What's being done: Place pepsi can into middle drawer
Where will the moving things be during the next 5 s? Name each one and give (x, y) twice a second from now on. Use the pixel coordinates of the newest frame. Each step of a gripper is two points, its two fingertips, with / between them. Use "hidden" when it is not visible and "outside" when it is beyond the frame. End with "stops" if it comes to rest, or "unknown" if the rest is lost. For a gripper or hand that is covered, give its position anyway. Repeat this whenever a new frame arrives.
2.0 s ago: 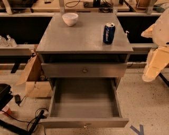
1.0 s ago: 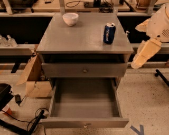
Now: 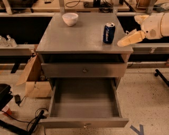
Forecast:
robot gripper: (119, 44)/(135, 18) (115, 40)/(132, 18) (112, 35)/(129, 18) (108, 33)/(124, 19) (105, 32)/(117, 23) (102, 33)/(112, 26) (100, 35)/(107, 28) stops

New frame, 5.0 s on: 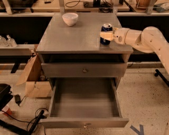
blue pepsi can: (106, 34) (106, 34) (108, 33) (111, 31) (115, 28) (110, 47) (106, 65) (105, 69) (99, 82) (94, 92) (89, 98)
robot gripper: (100, 34)/(106, 29) (101, 34)/(106, 29) (102, 33)/(109, 27) (105, 31)/(112, 24) (107, 29)/(115, 22) (104, 48)/(111, 41) (100, 65)/(106, 59) (99, 70)/(105, 63) (93, 83)/(99, 76) (89, 94)/(94, 86) (85, 99)/(89, 92)

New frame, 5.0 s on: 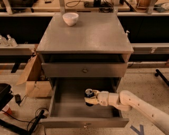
blue pepsi can: (89, 98) (86, 99) (84, 99) (84, 99) (83, 99) (83, 101) (82, 104) stops
robot gripper: (85, 99)/(89, 92) (82, 101)/(86, 93) (80, 100)/(84, 93) (79, 101)/(84, 93) (79, 102)/(84, 93) (79, 104)/(84, 92) (80, 108)/(85, 89) (83, 105)/(87, 86) (91, 99)/(94, 79) (98, 93)/(99, 73) (99, 88)/(102, 67)

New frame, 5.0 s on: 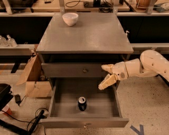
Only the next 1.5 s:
robot gripper: (99, 88)/(102, 67) (106, 78)/(109, 58) (118, 66)/(126, 44) (128, 57)/(141, 34)

